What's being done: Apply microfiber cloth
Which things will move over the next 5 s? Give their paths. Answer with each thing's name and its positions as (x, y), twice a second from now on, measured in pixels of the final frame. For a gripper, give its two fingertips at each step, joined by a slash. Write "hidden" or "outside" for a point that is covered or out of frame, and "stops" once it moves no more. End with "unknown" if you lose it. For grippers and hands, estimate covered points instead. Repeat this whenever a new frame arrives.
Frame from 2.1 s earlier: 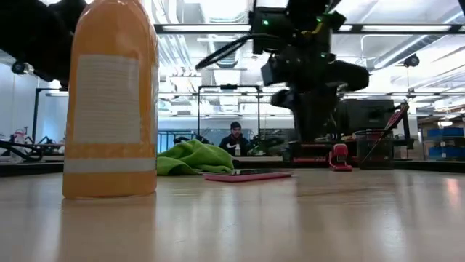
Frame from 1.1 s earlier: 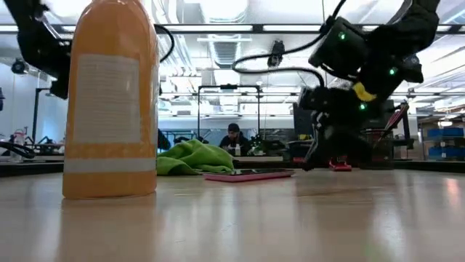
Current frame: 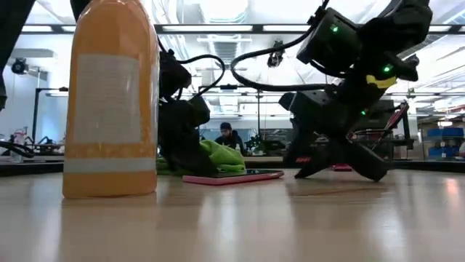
smartphone in pink case: (233, 177) (232, 177) (224, 168) (226, 166) (222, 140) (220, 116) (220, 99) (218, 85) (216, 81) (218, 76) (223, 67)
left gripper: (219, 173)/(212, 175) (219, 173)/(212, 175) (218, 172)/(210, 174) (215, 164)/(207, 167) (199, 125)/(204, 144) (197, 102)/(206, 127) (202, 90)/(210, 115) (208, 79)/(214, 102) (214, 78)/(215, 91) (219, 78)/(215, 83) (224, 73)/(220, 78)
right gripper: (283, 163)/(294, 178) (269, 163)/(280, 178) (251, 151)/(258, 166) (251, 150)/(253, 163) (246, 122)/(249, 131) (242, 99)/(247, 107) (242, 83)/(246, 92) (240, 71)/(244, 80) (236, 67)/(242, 77) (241, 46)/(247, 56) (251, 16)/(255, 22)

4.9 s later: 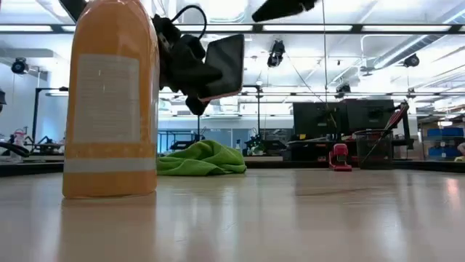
smartphone in pink case: (222, 68) (233, 64) (237, 65) (238, 65) (238, 65) (238, 67) (247, 56) (245, 49) (233, 50) (221, 52) (216, 50)
left gripper: (222, 74)/(219, 78) (233, 71)/(230, 75) (237, 74)/(232, 77) (238, 74)/(234, 77) (239, 74)/(235, 76) (240, 75)/(235, 77) (214, 65)/(205, 58) (181, 53)/(178, 40) (156, 43)/(166, 31) (130, 33)/(154, 22) (116, 21)/(147, 13)
right gripper: (252, 16)/(256, 21) (240, 17)/(245, 27) (232, 25)/(242, 31) (226, 29)/(234, 33) (219, 34)/(227, 36) (216, 35)/(223, 36) (224, 22)/(231, 24) (225, 14)/(232, 16) (216, 13)/(223, 15) (206, 13)/(214, 15) (203, 10)/(211, 12)

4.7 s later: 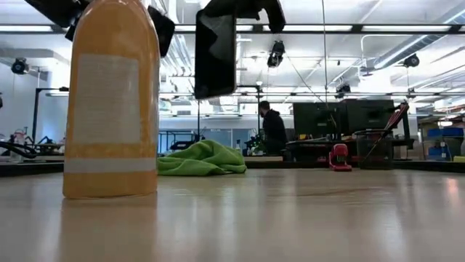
smartphone in pink case: (216, 52) (216, 49) (216, 36) (217, 18) (215, 15) (210, 12) (223, 5) (239, 4) (233, 16) (222, 31) (211, 28)
orange spray bottle: (112, 93) (112, 93) (113, 93) (117, 93) (129, 93) (136, 93) (151, 92) (137, 93) (115, 84) (93, 73) (66, 92)
left gripper: (120, 29)/(149, 18) (113, 15)/(146, 9) (109, 6)/(143, 3) (112, 4)/(143, 2) (121, 4)/(147, 2) (127, 4)/(153, 3) (139, 7)/(165, 5) (130, 4)/(156, 3) outside outside (71, 1)/(98, 0)

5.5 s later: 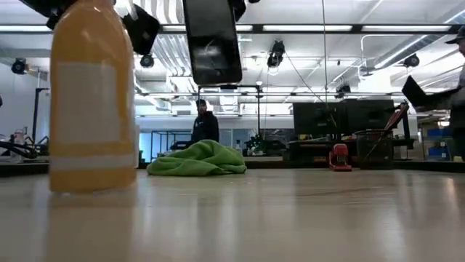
smartphone in pink case: (213, 36) (219, 45) (222, 55) (238, 45) (258, 29) (263, 31) (265, 31) (264, 32) (261, 35) (265, 31) (273, 20)
orange spray bottle: (92, 92) (123, 93) (134, 93) (135, 93) (140, 93) (143, 93) (142, 93) (150, 93) (161, 94) (166, 93) (162, 93)
left gripper: (80, 1)/(108, 0) (115, 11)/(137, 11) (133, 12)/(152, 16) (132, 11)/(154, 16) (134, 12)/(158, 16) (139, 13)/(161, 19) (135, 19)/(165, 22) (140, 27)/(172, 30) (147, 35)/(177, 40) (149, 25)/(190, 28) (140, 35)/(163, 25)
right gripper: outside (211, 6)/(219, 10) (209, 17)/(217, 20) (230, 13)/(230, 15) (257, 3)/(246, 4) (260, 4)/(249, 5) (261, 4)/(250, 5) (260, 5)/(248, 6) (257, 7)/(246, 8) (262, 4)/(250, 6) outside

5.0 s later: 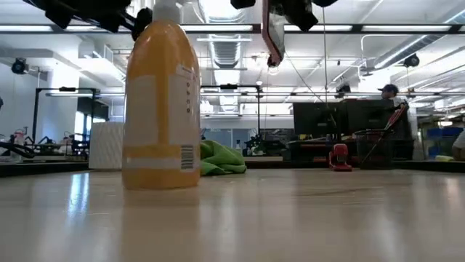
smartphone in pink case: (273, 20) (273, 18) (272, 18) (268, 20) (266, 19) (263, 18) (261, 17) (260, 17) (272, 11) (275, 5) (268, 3)
orange spray bottle: (162, 93) (162, 93) (154, 93) (138, 93) stops
left gripper: (140, 35)/(163, 25) (145, 23)/(169, 20) (142, 10)/(170, 12) (129, 2)/(161, 3) (122, 2)/(158, 3) (122, 5)/(156, 5) (123, 2)/(155, 2) (127, 0)/(157, 0) stops

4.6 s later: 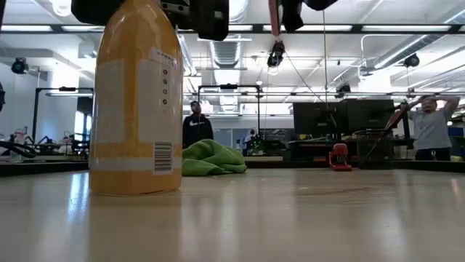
smartphone in pink case: (275, 4) (266, 2) (252, 3) (250, 4) (255, 3) (281, 2) (297, 2) (281, 4) (272, 6) (281, 34) (286, 78)
orange spray bottle: (138, 93) (138, 93) (138, 93) (135, 93) (140, 92) (138, 92) (140, 93) (155, 93) (164, 93) stops
left gripper: (128, 0)/(158, 0) (128, 0)/(158, 0) (128, 0)/(158, 0) (126, 0)/(155, 0) (133, 1)/(166, 2) (130, 4)/(166, 6) (129, 6)/(166, 10) (142, 7)/(181, 13) (151, 11)/(202, 14) (189, 48)/(216, 59) (213, 115)/(205, 126)
right gripper: outside outside outside outside outside outside outside outside outside (264, 14)/(257, 16) (265, 40)/(260, 43)

